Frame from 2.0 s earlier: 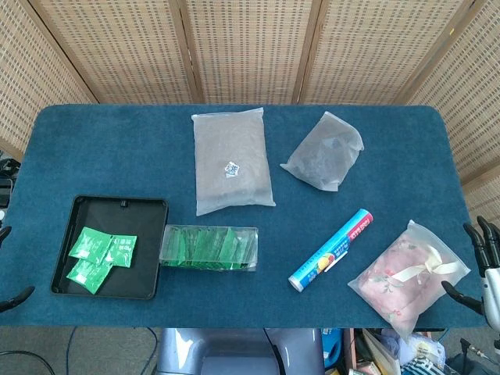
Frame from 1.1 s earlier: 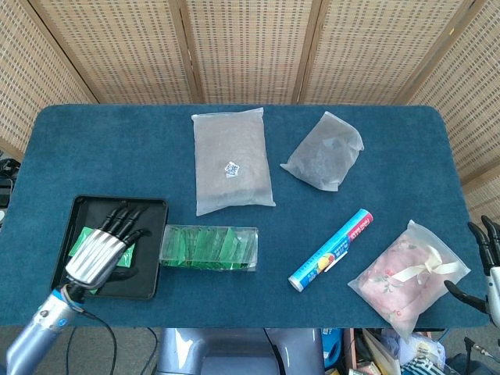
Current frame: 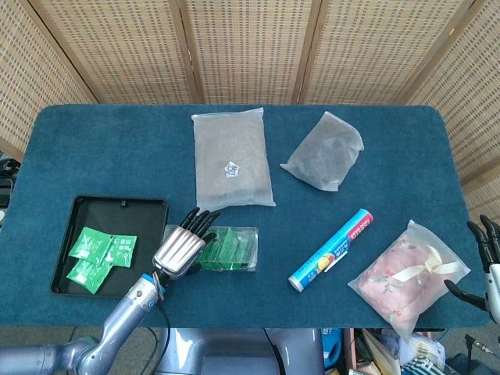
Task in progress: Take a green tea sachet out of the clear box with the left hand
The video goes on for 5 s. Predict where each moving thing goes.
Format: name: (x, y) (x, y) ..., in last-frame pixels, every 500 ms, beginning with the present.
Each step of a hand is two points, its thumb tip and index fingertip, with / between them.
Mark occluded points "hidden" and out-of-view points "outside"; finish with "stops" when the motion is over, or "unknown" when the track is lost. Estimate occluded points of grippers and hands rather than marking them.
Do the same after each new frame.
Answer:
left robot hand: (201, 266)/(215, 237) (202, 259)/(214, 238) (202, 249)/(211, 237) (200, 238)/(207, 229) (195, 224)/(202, 217) (196, 213)/(202, 210) (196, 213)/(199, 204) (195, 220)/(198, 190) (192, 220)/(206, 188) (184, 253)/(195, 238) (184, 259)/(195, 245)
right robot hand: (445, 280)/(468, 222) (445, 280)/(467, 222) (443, 281)/(465, 222) (442, 281)/(463, 223) stops

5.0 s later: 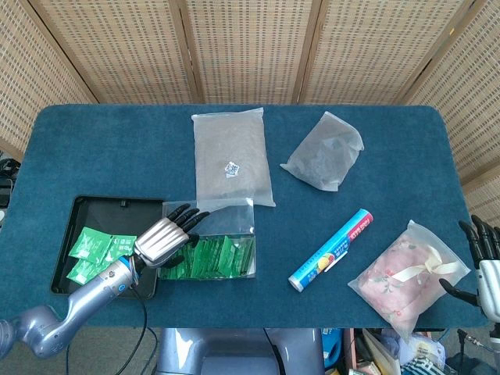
left robot hand: (184, 259)/(195, 245) (197, 255)/(208, 241) (210, 251)/(221, 238) (219, 250)/(229, 239) (221, 249)/(231, 239) (220, 248)/(229, 238) (220, 248)/(228, 240) (222, 250)/(229, 242) (225, 251)/(231, 245) stops

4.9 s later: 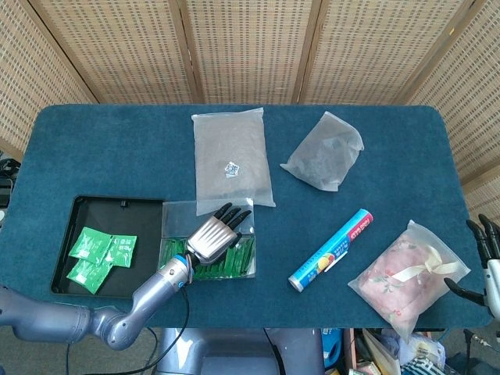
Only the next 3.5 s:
green tea sachet: (230, 257) (231, 257) (231, 257) (231, 255) (232, 249) (215, 238) (155, 227) (93, 239)
left robot hand: (227, 252)/(232, 247) (227, 252)/(231, 247) (227, 252)/(231, 248) (227, 251)/(231, 246) (222, 243)/(226, 238) (202, 232)/(206, 227) (136, 223)/(140, 217) (73, 234)/(77, 229)

